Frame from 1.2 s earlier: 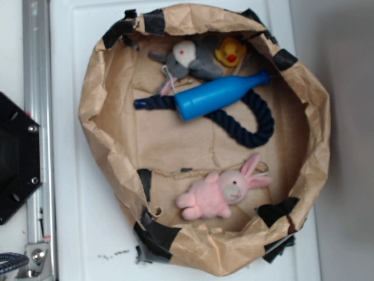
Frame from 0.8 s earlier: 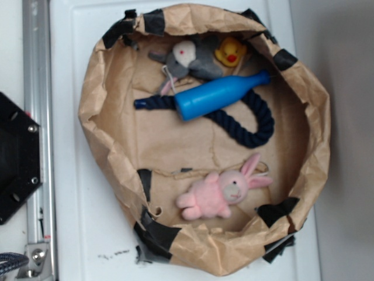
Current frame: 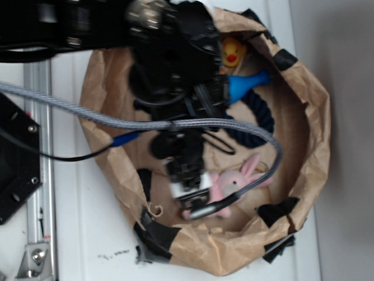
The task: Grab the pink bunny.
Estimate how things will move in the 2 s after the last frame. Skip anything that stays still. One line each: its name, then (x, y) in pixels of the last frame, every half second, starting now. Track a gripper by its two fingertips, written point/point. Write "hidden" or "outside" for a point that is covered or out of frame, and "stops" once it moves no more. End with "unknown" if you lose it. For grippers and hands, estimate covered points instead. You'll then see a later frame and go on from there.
pink plush bunny: (221, 191) (221, 193) (221, 194) (213, 155) (200, 94)
black robot gripper: (182, 140)/(171, 63) (214, 195)/(203, 139) (214, 211)/(208, 177) (205, 170)/(201, 143) (192, 109)/(188, 80)

